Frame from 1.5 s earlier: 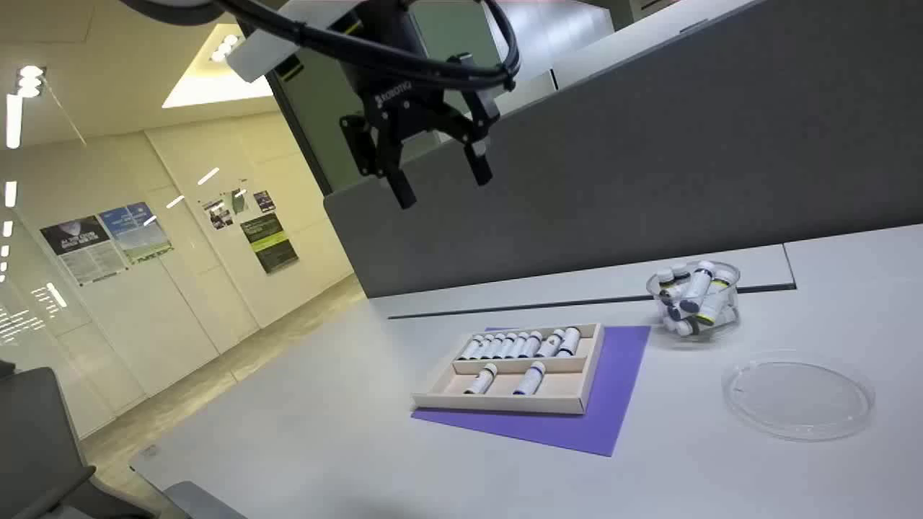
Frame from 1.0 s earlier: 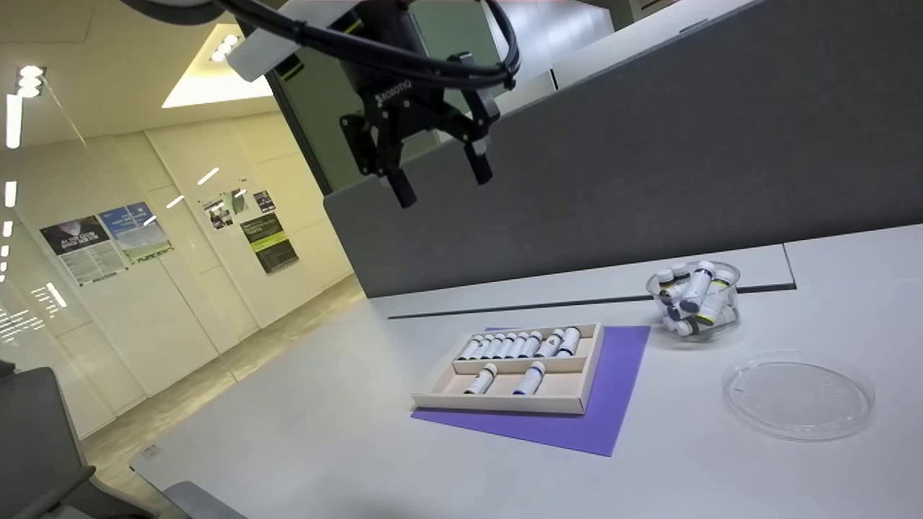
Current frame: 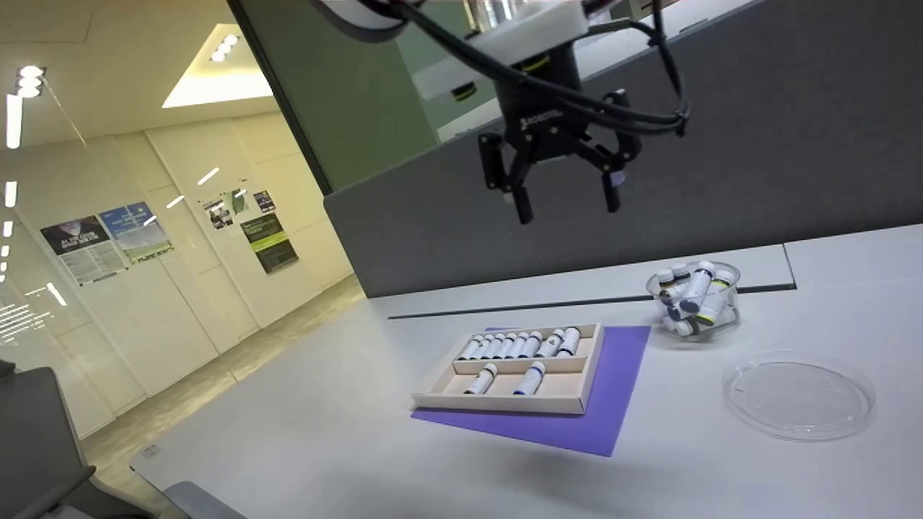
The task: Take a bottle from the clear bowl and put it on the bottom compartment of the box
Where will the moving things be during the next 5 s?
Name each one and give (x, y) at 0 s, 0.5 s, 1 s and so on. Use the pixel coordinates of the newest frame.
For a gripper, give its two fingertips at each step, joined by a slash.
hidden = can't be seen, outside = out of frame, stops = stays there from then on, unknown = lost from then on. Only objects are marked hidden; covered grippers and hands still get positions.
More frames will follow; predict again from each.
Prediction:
gripper: (614, 208)/(534, 221) (727, 187)/(639, 210) (722, 187)/(634, 209) (751, 179)/(658, 198) (764, 198)/(676, 212) (761, 219)/(680, 226) (758, 230)/(680, 236) (758, 239)/(680, 246) (744, 269)/(672, 276) (732, 271)/(665, 280) (723, 270)/(666, 279)

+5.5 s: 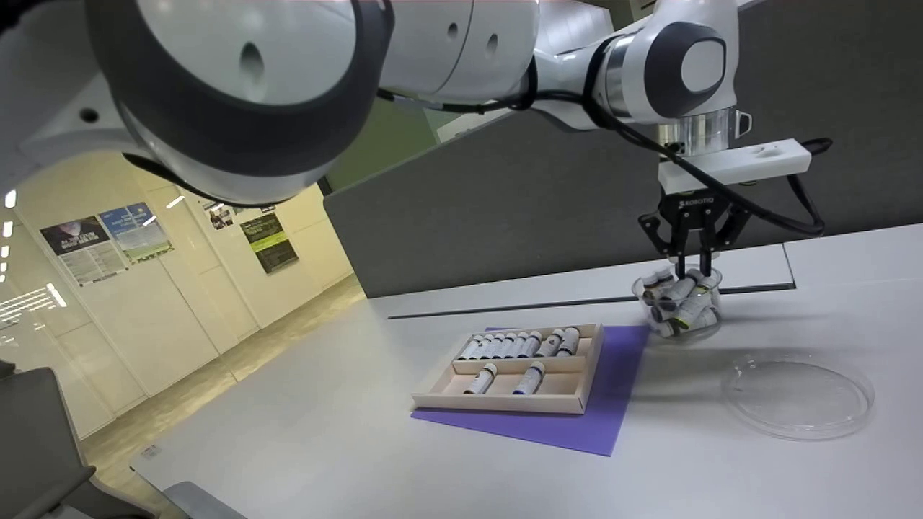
gripper: (703, 275)/(685, 277) (694, 277)/(691, 278) (680, 275)/(640, 273) (686, 275)/(626, 262) (678, 278)/(627, 260) (683, 285)/(637, 264) (687, 293)/(642, 271) (680, 293)/(647, 277) (671, 293)/(663, 289) (672, 300)/(658, 293) (693, 308)/(653, 290)

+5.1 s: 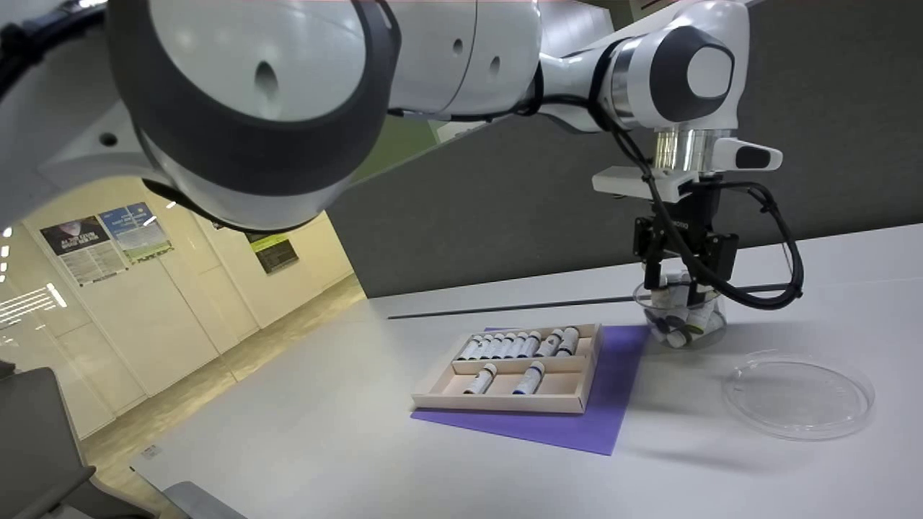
white bottle with dark cap: (675, 298) (675, 298) (669, 295) (648, 279) (625, 261) (605, 281) (587, 312) (577, 328) (566, 344) (557, 358) (552, 365)
gripper: (695, 309)/(654, 291) (684, 311)/(671, 306) (679, 308)/(668, 303) (656, 279)/(645, 276) (635, 259)/(623, 258) (600, 287)/(588, 285) (593, 326)/(580, 323) (585, 359)/(572, 356) (573, 358)/(560, 356) (562, 365)/(550, 362) (558, 373)/(546, 371)

